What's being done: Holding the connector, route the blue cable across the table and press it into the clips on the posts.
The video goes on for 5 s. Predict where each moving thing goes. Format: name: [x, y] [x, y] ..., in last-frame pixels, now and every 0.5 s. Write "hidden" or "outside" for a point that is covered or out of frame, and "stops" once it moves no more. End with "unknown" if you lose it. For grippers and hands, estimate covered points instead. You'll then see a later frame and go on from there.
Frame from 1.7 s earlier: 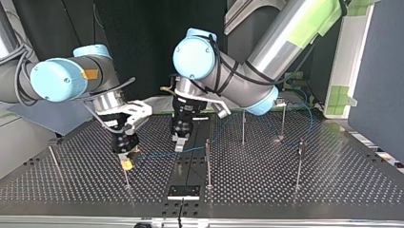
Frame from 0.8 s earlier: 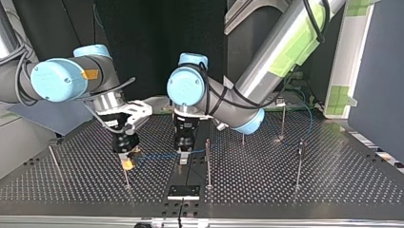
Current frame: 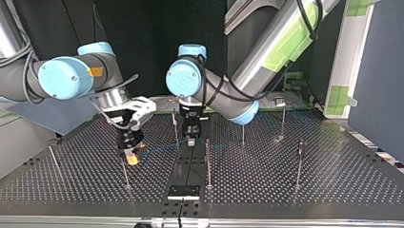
blue cable: [235, 128] [222, 123] [214, 121] [213, 119] [210, 117] [209, 118] [209, 118] [209, 119] [208, 121] [205, 121] [204, 120]
robot's left gripper: [191, 145] [190, 127] [191, 115] [199, 101] [189, 103] [187, 111] [188, 115] [194, 129] [191, 133] [190, 124] [181, 110]
robot's right gripper: [138, 155] [145, 136] [149, 123] [151, 115] [152, 110] [150, 107] [147, 112] [139, 116] [135, 118] [134, 118] [130, 122]

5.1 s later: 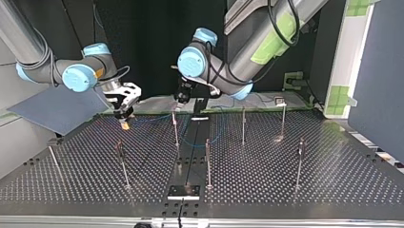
robot's left gripper: [178, 106] [156, 99] [152, 102] [149, 117] [149, 124] [153, 125] [154, 124] [147, 135] [134, 145] [142, 153] [141, 151]
robot's right gripper: [130, 122] [125, 122] [122, 122] [122, 122] [123, 122] [123, 123] [114, 129] [99, 133] [90, 135] [84, 143] [77, 145]

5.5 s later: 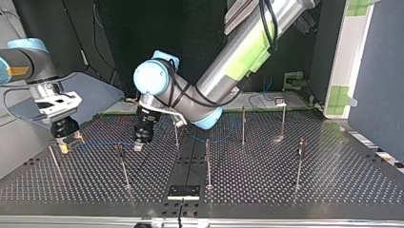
robot's left gripper: [138, 150] [148, 168] [151, 159] [152, 150] [145, 145] [158, 150] [178, 144] [182, 126] [189, 113] [196, 101] [204, 87]
robot's right gripper: [73, 144] [67, 146] [63, 146] [65, 146] [67, 146] [68, 145] [74, 145] [77, 145] [80, 145] [84, 144] [86, 144]

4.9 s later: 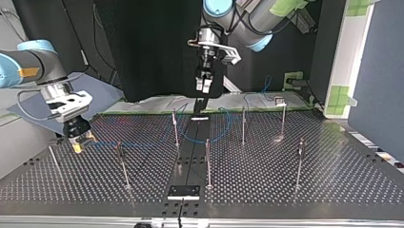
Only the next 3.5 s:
robot's left gripper: [202, 90] [211, 77] [218, 66] [226, 54] stops

